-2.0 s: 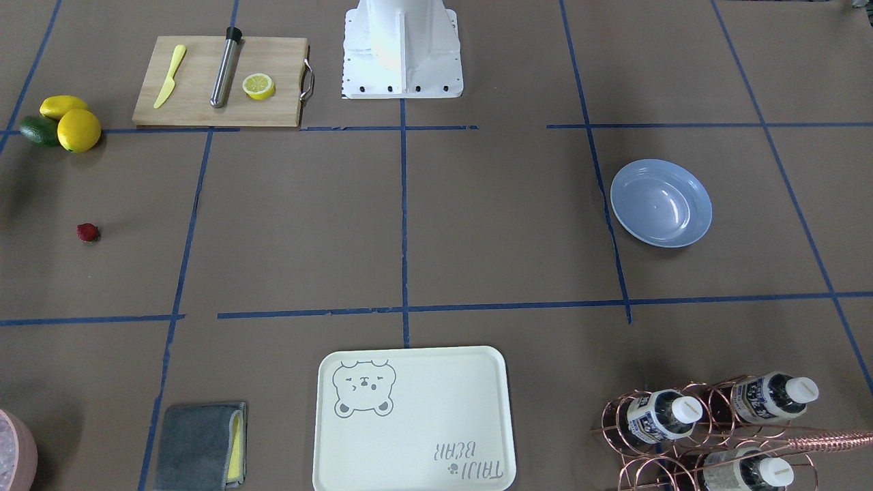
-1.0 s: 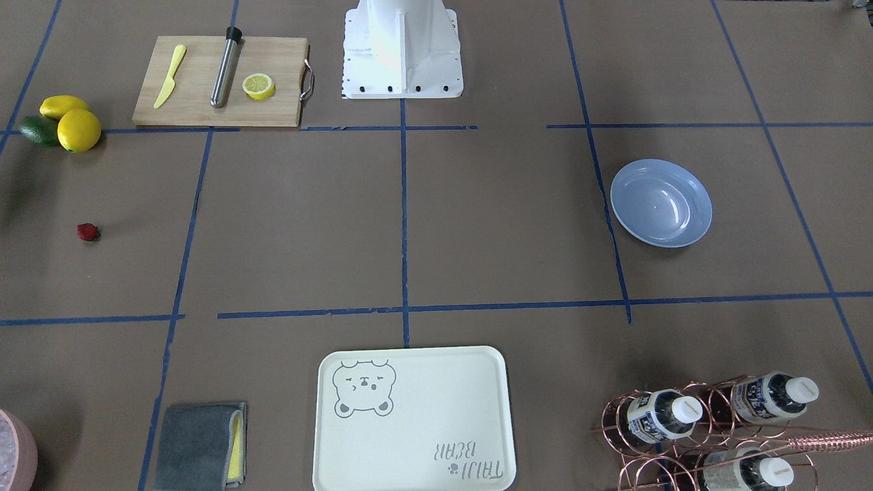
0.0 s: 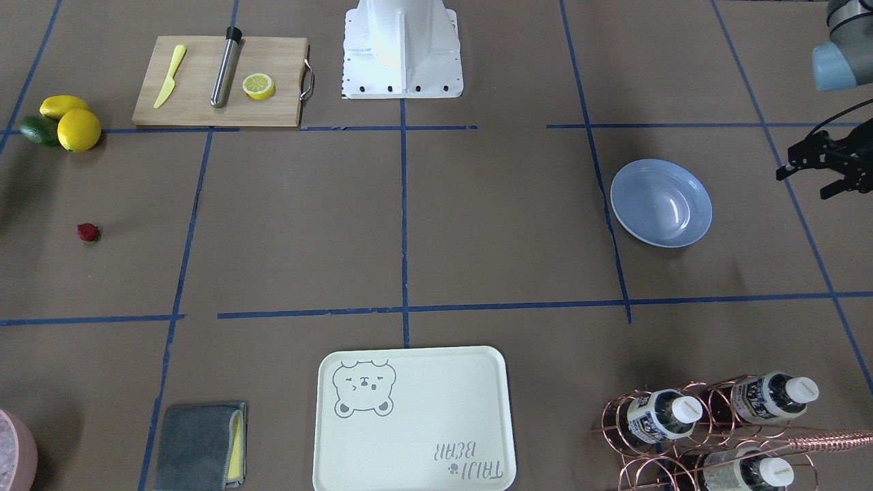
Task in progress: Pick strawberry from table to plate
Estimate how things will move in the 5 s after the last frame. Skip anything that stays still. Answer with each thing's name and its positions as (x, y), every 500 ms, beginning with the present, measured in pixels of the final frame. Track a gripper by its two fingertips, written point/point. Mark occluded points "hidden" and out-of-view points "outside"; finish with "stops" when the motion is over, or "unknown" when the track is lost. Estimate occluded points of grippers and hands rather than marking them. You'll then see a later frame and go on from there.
light blue plate: (662, 203) (662, 203) (657, 204) (642, 207) (626, 210) (549, 209) (471, 208) (405, 208) stops
robot's left gripper: (820, 196)/(778, 178) (751, 205)/(713, 193) (725, 211)/(689, 201) (707, 210)/(688, 205) (671, 212)/(669, 211) (562, 204)/(559, 204) (463, 200)/(461, 199) (451, 203)/(449, 203) (452, 203)/(448, 203) (473, 203)/(437, 195) (479, 201)/(441, 192)
robot's right gripper: outside outside outside outside outside outside outside outside outside (31, 217)/outside (94, 226)/(46, 230)

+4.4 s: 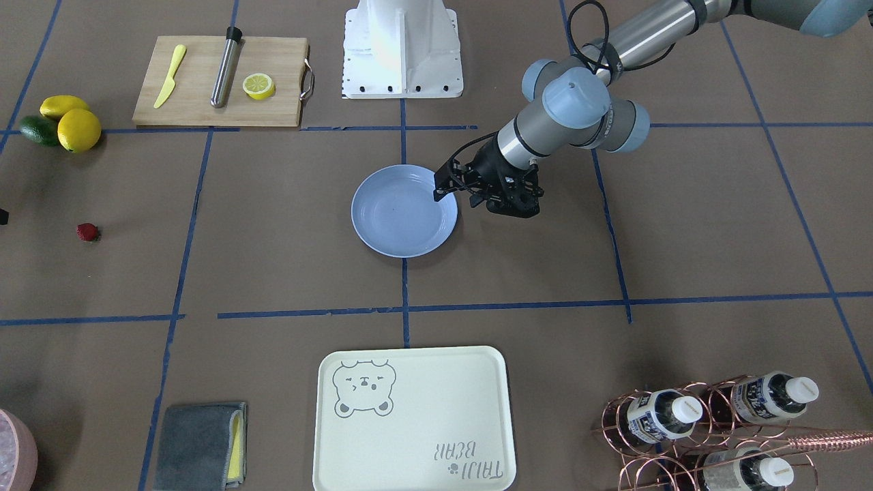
red strawberry: (89, 232) (89, 232) (89, 232) (89, 232) (151, 223) (260, 207) (350, 195) (390, 197) (406, 202) (402, 207) (401, 209)
robot's left gripper: (470, 204)/(436, 196) (479, 201)/(441, 192) (481, 201)/(442, 192) (481, 201)/(442, 192) (480, 197)/(441, 186) (527, 194)/(487, 180) (638, 195)/(596, 178) (692, 186)/(648, 170) stops
robot's right gripper: (17, 216)/outside (90, 225)/(42, 229) (102, 228)/(57, 231) (98, 230)/(74, 232) (118, 224)/(102, 226) (248, 211)/(233, 212) (382, 191)/(367, 191) (419, 192)/(404, 192) (415, 202)/(401, 201) (410, 209)/(396, 207) (407, 211)/(391, 209)

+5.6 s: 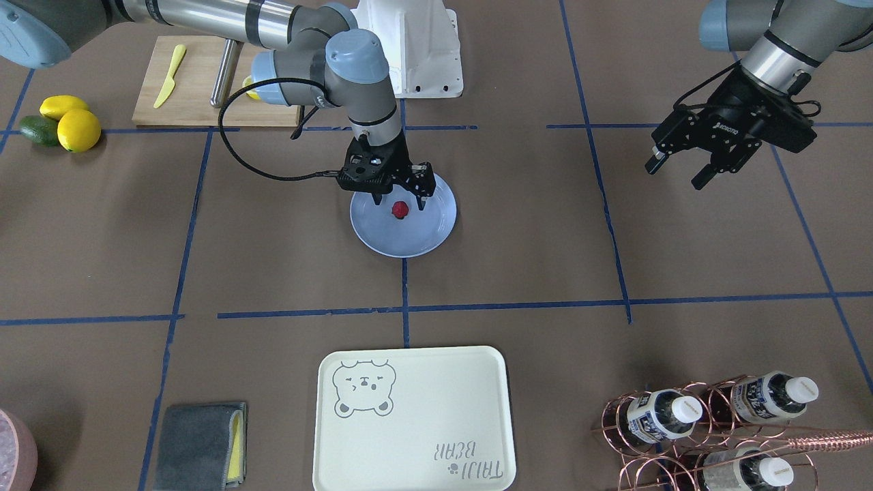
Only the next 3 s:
robot's left gripper: (695, 187)/(651, 172) (732, 182)/(685, 166) (840, 182)/(786, 165) outside/(831, 137) outside/(833, 129) outside/(860, 120) outside
robot's right gripper: (418, 198)/(374, 193) (308, 168)/(259, 167) (81, 183)/(23, 188) outside outside stops

